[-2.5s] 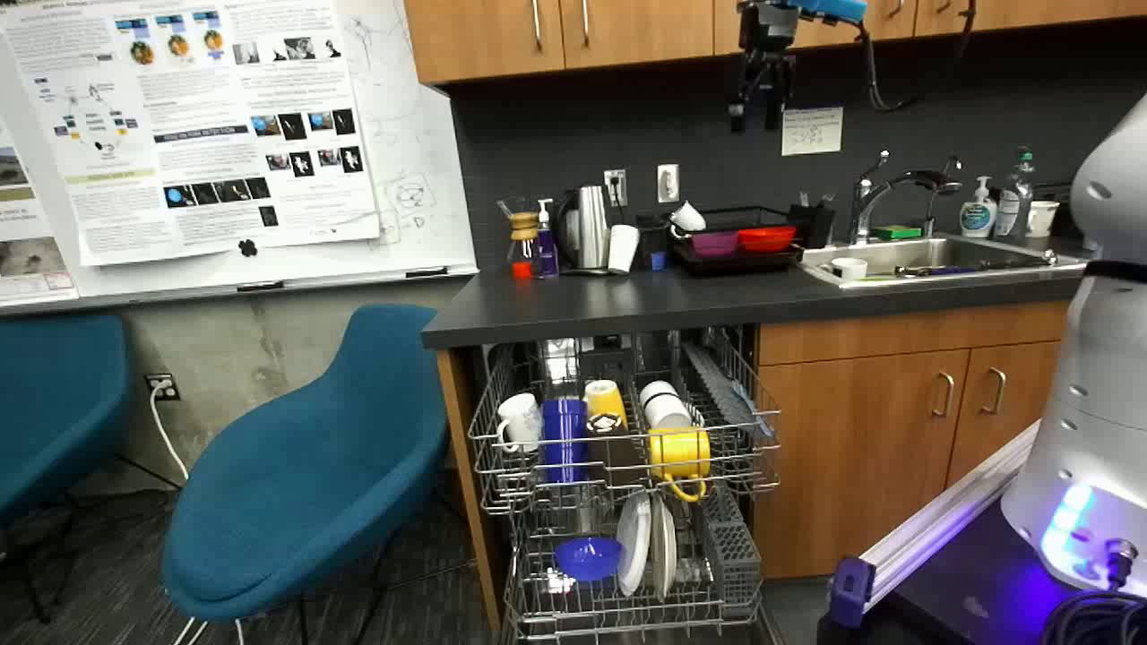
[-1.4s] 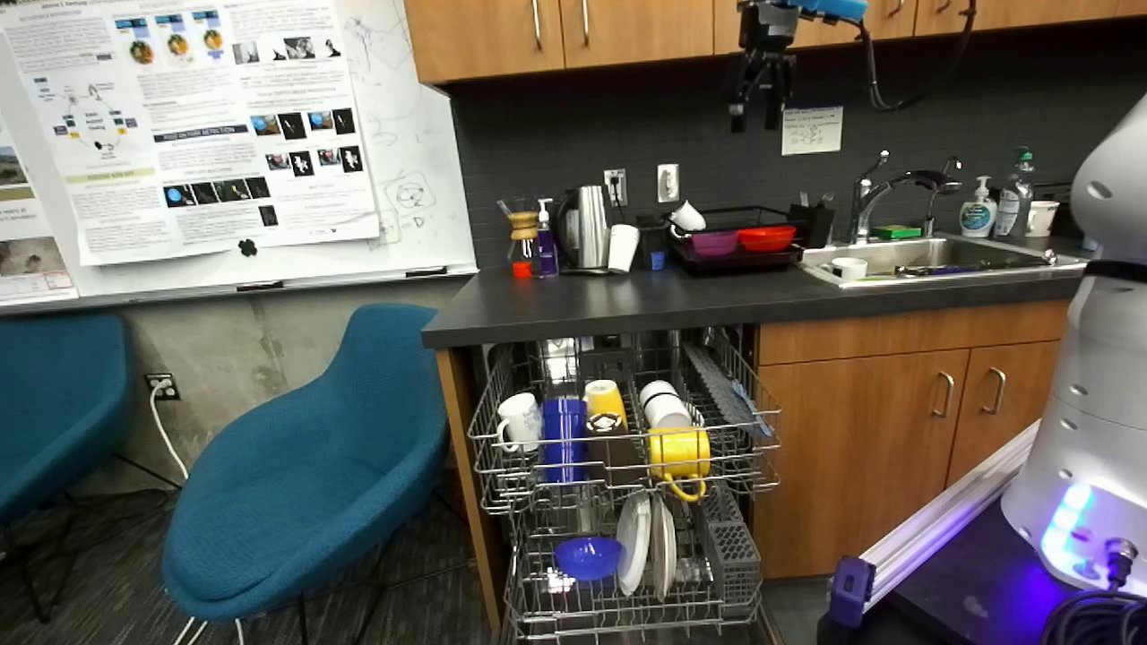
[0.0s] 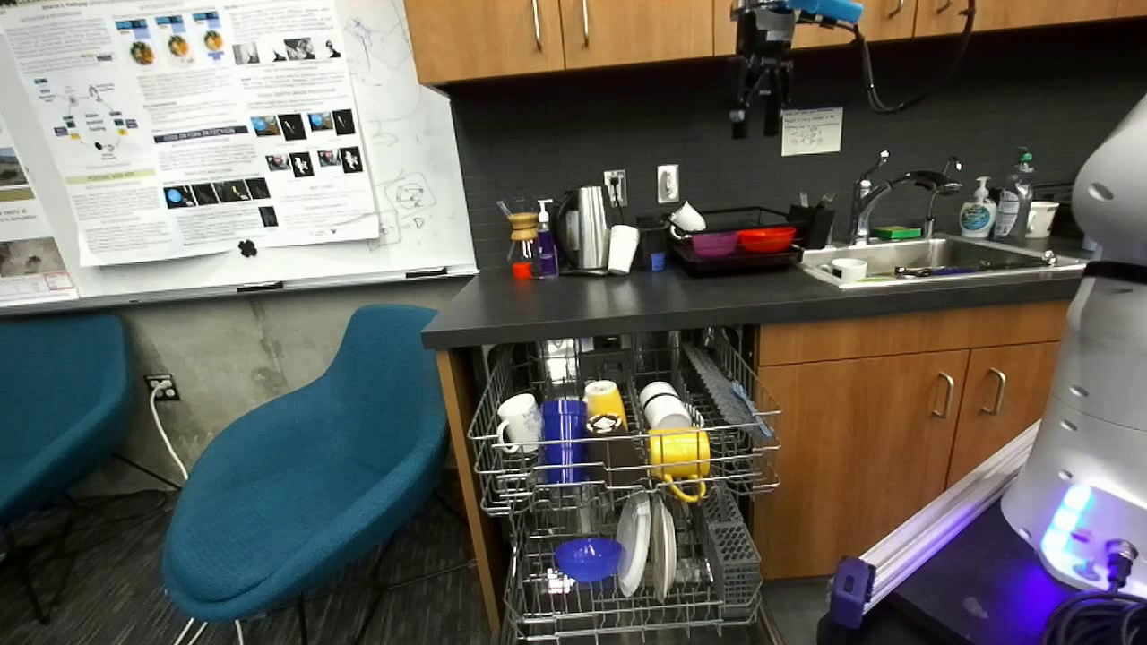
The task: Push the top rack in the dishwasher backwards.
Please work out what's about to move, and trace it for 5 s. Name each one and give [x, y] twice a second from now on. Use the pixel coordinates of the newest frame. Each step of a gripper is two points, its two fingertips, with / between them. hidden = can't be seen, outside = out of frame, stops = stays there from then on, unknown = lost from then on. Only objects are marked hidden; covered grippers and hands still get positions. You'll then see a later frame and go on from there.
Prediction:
gripper: [768, 137]/[739, 140] [740, 159]/[724, 159] [729, 227]/[733, 223] [718, 314]/[742, 318] [716, 365]/[747, 378] [703, 379]/[732, 398] [703, 380]/[732, 398] [702, 381]/[731, 400] [660, 470]/[687, 508] [605, 580]/[640, 641] [556, 562]/[587, 623]

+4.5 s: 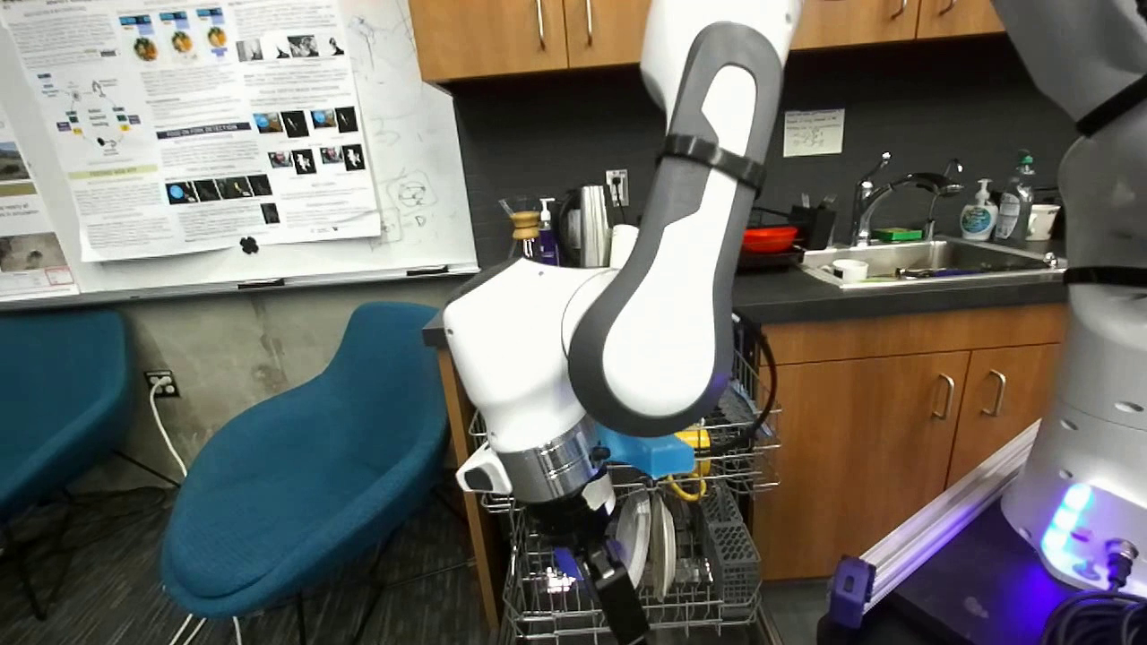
wire dishwasher rack with mugs: [622, 426] [622, 426] [622, 426] [622, 426] [622, 426] [622, 426] [622, 425] [620, 420] [618, 414] [617, 405] [617, 396]
gripper: [601, 582]/[636, 643] [555, 561]/[586, 621] [562, 524]/[588, 579] [580, 494]/[599, 544] [603, 474]/[618, 520] [607, 468]/[618, 512] [611, 448]/[618, 488] [611, 444]/[616, 484] [603, 433]/[606, 472] [599, 422]/[608, 465] [593, 404]/[604, 448]

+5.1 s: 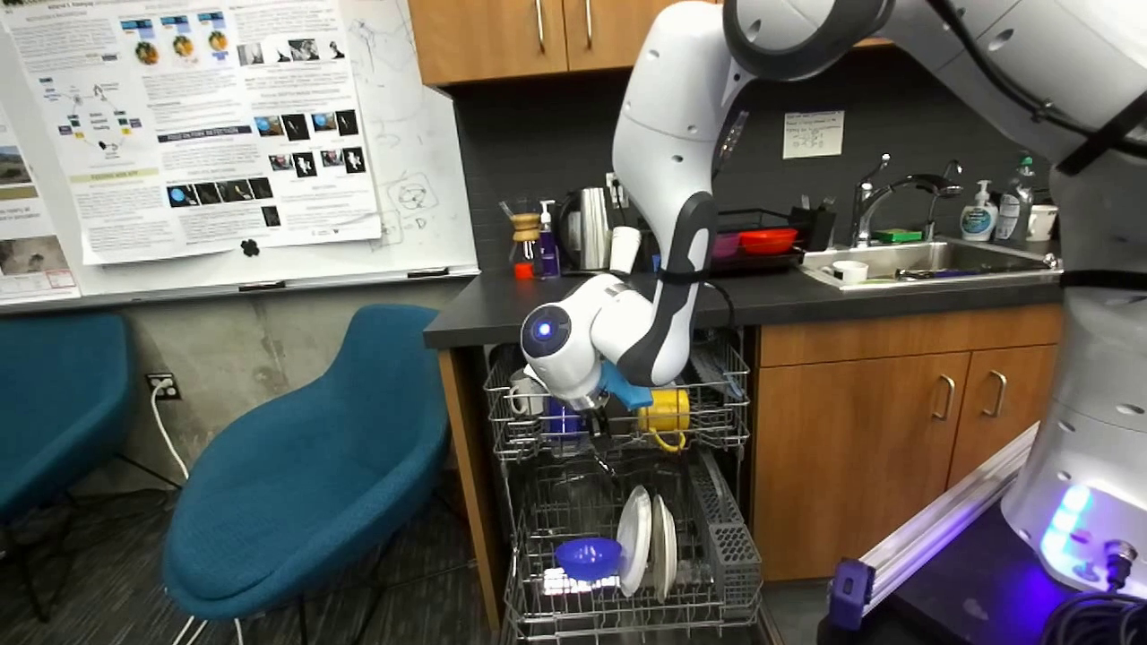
gripper: [593, 392]/[603, 435] [596, 357]/[603, 397] [600, 409]/[609, 452] [597, 415]/[607, 458] [602, 409]/[612, 452] [610, 406]/[619, 447] [603, 379]/[608, 419] [604, 358]/[608, 397] [613, 368]/[618, 408] [612, 360]/[616, 399] [614, 355]/[617, 394]

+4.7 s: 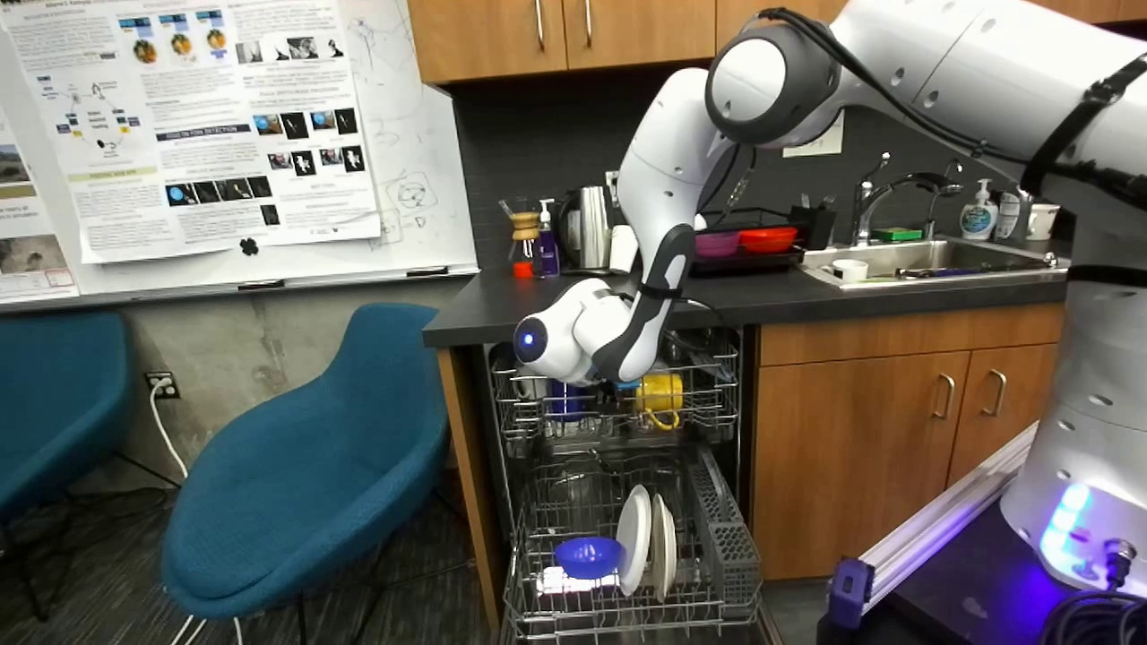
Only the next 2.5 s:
gripper: [612, 358]/[617, 397] [616, 355]/[618, 393] [617, 356]/[617, 395] [581, 356]/[582, 397] [551, 365]/[558, 412] [600, 402]/[621, 451]

